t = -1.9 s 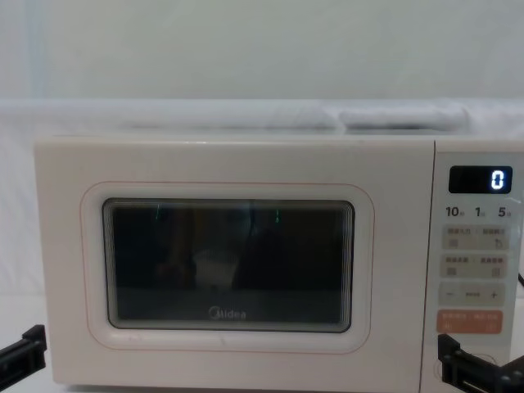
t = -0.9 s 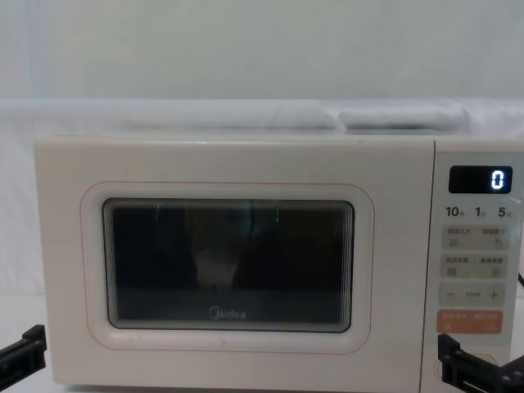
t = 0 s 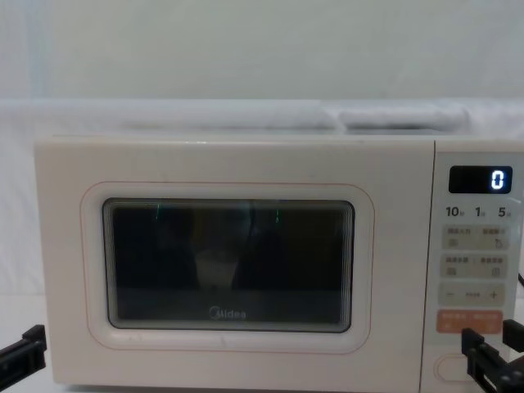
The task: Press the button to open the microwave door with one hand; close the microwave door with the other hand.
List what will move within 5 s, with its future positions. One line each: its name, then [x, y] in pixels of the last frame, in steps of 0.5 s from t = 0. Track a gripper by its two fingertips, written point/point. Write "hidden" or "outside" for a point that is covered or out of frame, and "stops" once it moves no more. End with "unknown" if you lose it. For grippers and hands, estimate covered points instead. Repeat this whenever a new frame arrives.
right gripper: [468, 336]/[508, 328] [476, 336]/[505, 330] [484, 335]/[501, 332] [490, 335]/[499, 334] [495, 340]/[504, 339] [496, 358]/[505, 357] [477, 373]/[485, 371] [468, 370]/[476, 369] [461, 366]/[468, 365] [458, 364]/[465, 363] [454, 362]/[462, 361]

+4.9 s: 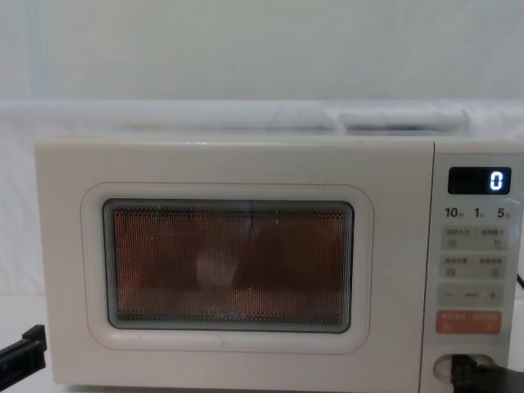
microwave door with window: [235, 264] [212, 278] [99, 281] [34, 278] stops
right gripper: [455, 363]/[463, 362] [453, 361]/[461, 360] [463, 358]/[471, 357] [481, 355]/[491, 354] [502, 354]/[513, 352] [500, 360]/[520, 357] [497, 366]/[522, 363] stops

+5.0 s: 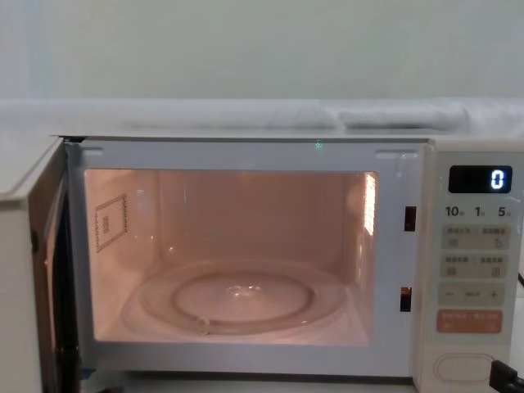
microwave door with window: [33, 278] [33, 278] [33, 278] [33, 278] [33, 278] [33, 278] [33, 278] [33, 278] [33, 278] [33, 278] [89, 281]

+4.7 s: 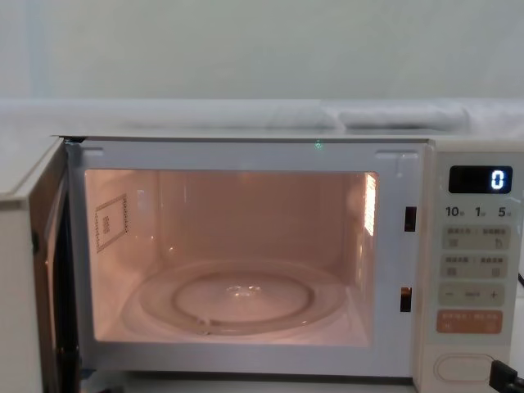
microwave door with window: [33, 278] [126, 283] [206, 286] [225, 283] [228, 282] [239, 278] [243, 273] [241, 270] stops
left gripper: outside outside [49, 208]/[57, 213] [121, 208]/[129, 212] [159, 208]/[166, 212] [180, 194]/[187, 198] [203, 185]/[209, 188] [214, 181]/[221, 183] [212, 179]/[219, 182] [216, 178]/[224, 180] [219, 179]/[226, 181]

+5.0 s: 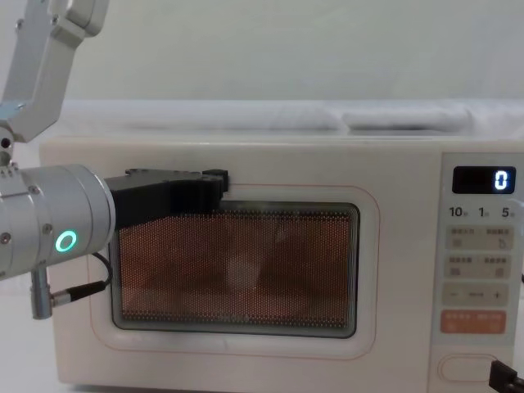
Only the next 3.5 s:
left gripper: [219, 179]/[226, 181] [217, 178]/[224, 180] [213, 179]/[220, 182] [166, 205]/[174, 208] [92, 258]/[139, 260] [43, 298]/[116, 299] [34, 319]/[115, 319] [27, 336]/[114, 335]

